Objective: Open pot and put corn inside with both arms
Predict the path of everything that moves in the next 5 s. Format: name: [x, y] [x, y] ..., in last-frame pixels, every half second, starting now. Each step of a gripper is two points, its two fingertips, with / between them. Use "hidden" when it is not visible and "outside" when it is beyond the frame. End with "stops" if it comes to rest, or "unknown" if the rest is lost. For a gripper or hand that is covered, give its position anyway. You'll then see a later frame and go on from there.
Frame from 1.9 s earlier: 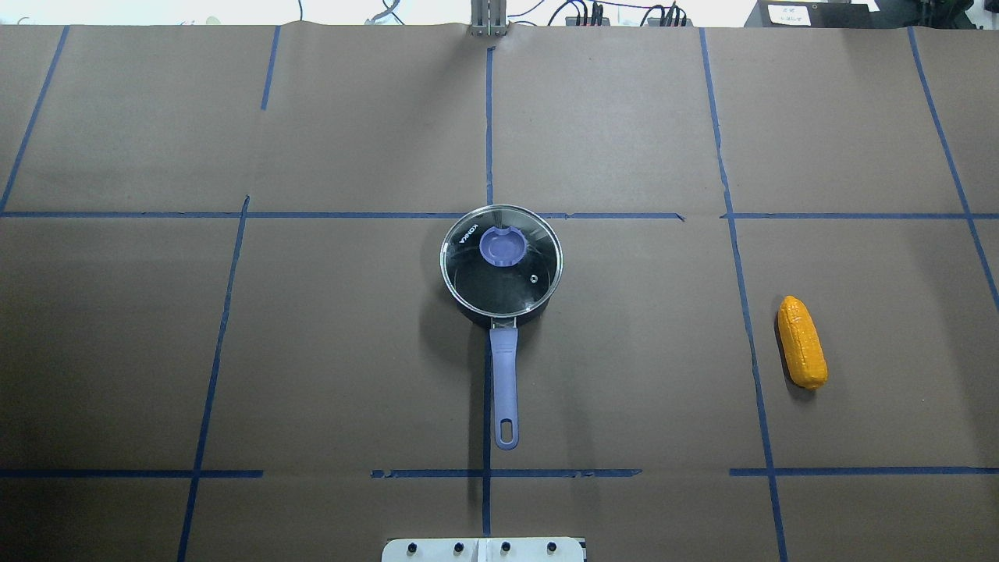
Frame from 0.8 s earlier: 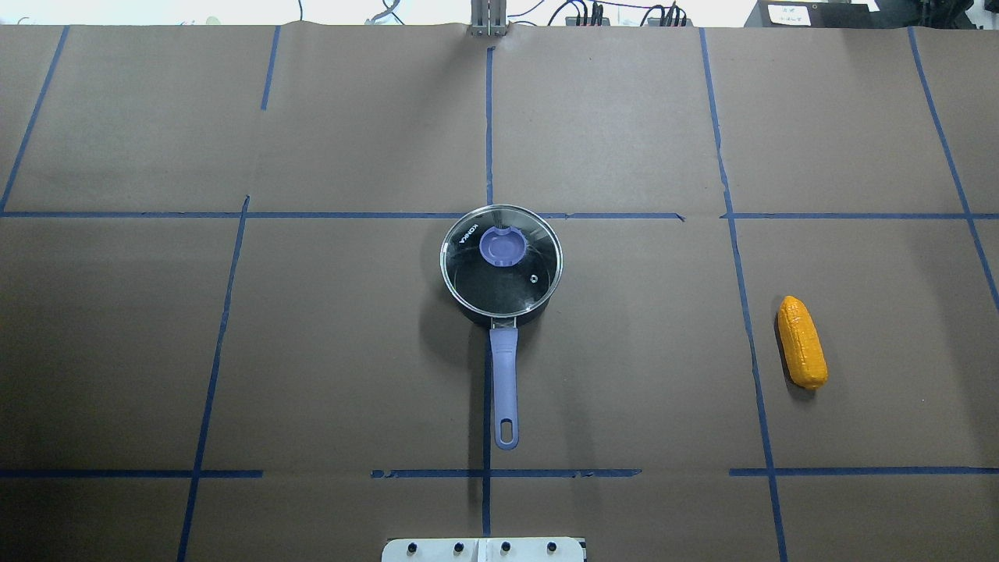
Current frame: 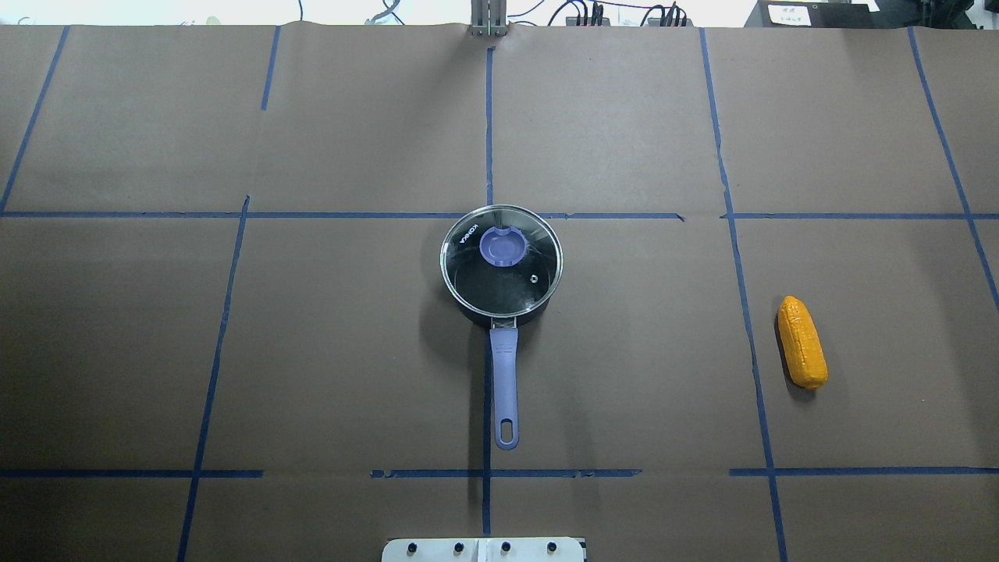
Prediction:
glass lid with blue knob: [501, 261] [501, 261] [501, 261] [501, 261] [501, 261] [501, 261] [501, 261] [502, 261] [506, 258] [469, 260] [431, 265]
robot's left gripper: outside [177, 237]/[248, 248] [344, 222]/[422, 229] [456, 224]/[530, 230] [475, 236]/[543, 239] [480, 246]/[545, 248] [477, 249]/[540, 250] [475, 251]/[535, 252] [484, 249]/[529, 250] [448, 249]/[497, 249] [371, 253]/[419, 256]

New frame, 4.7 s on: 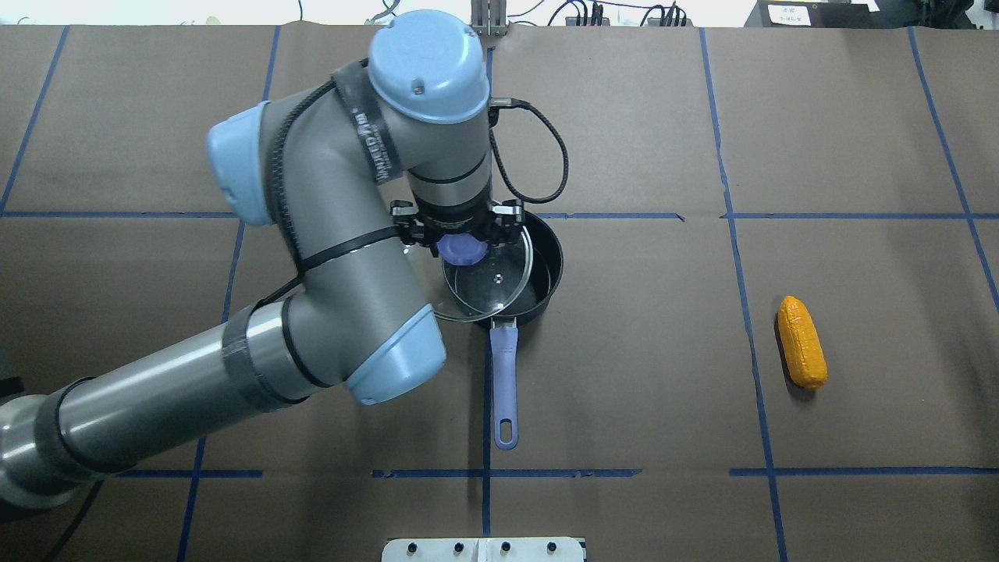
glass lid with blue knob: [465, 261] [409, 268] [352, 276] [337, 281] [332, 288] stops
robot's left gripper: [421, 253]/[470, 253] [343, 255]/[390, 260] [315, 267]/[359, 273] [313, 275]/[354, 281] [308, 279]/[349, 285] [302, 283]/[342, 288] [291, 277]/[348, 286] [277, 260]/[337, 265] [267, 246]/[329, 247] [263, 238]/[326, 239] [250, 224]/[314, 223]
robot's right gripper: outside [974, 206]/outside [884, 225]/[944, 232] [821, 245]/[878, 254] [811, 254]/[868, 263] [809, 257]/[867, 265] [806, 266]/[863, 273] [788, 296]/[845, 300] [779, 337]/[836, 339] [784, 354]/[837, 354] [790, 344]/[815, 344]

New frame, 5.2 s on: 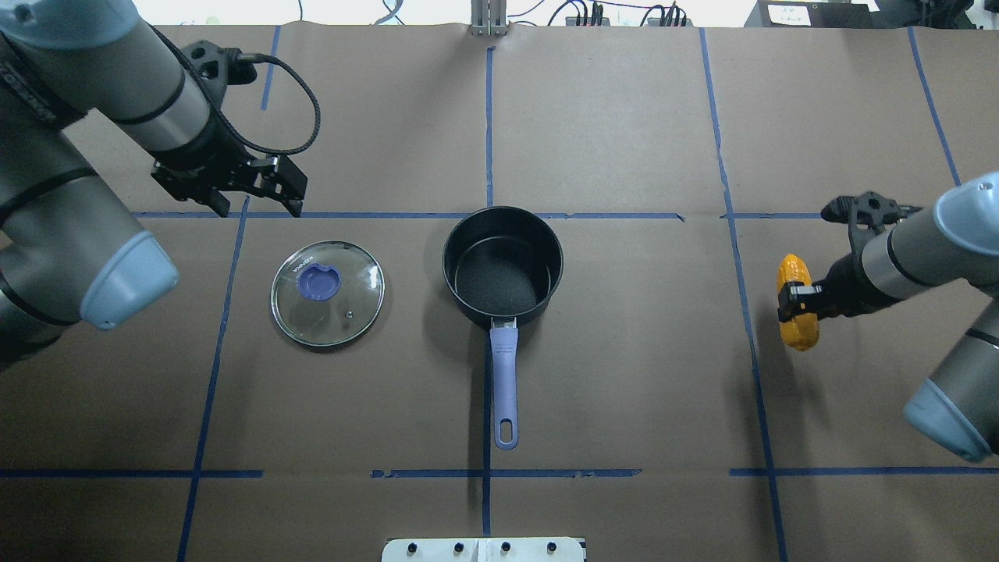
yellow corn cob: [798, 303] [707, 252] [604, 242] [537, 264] [506, 276] stops
robot's left gripper: [233, 213]/[299, 212] [136, 173]/[203, 185] [23, 145]/[90, 167] outside/[20, 160] outside outside outside outside outside outside outside
robot's right gripper: [783, 319]/[808, 320] [702, 255]/[729, 257] [582, 253]/[610, 258] [505, 279]/[532, 285] [486, 280]/[512, 286] [472, 272]/[523, 284] [473, 249]/[534, 264] [542, 203]/[606, 218] [681, 168]/[744, 171] [817, 160]/[877, 157] [949, 176]/outside

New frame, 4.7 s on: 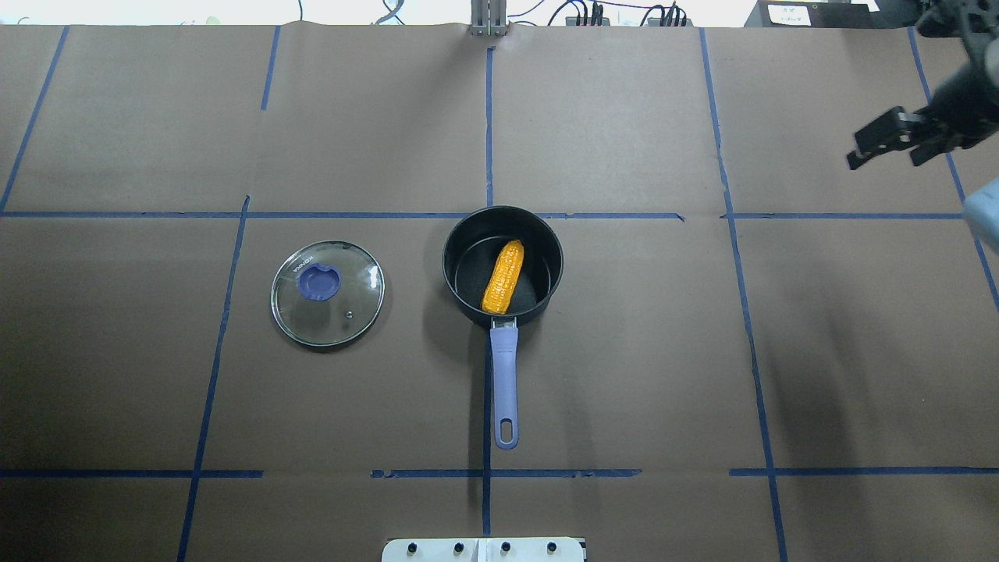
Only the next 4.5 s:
robot's right gripper: [869, 166]/[927, 161] outside outside outside outside stops

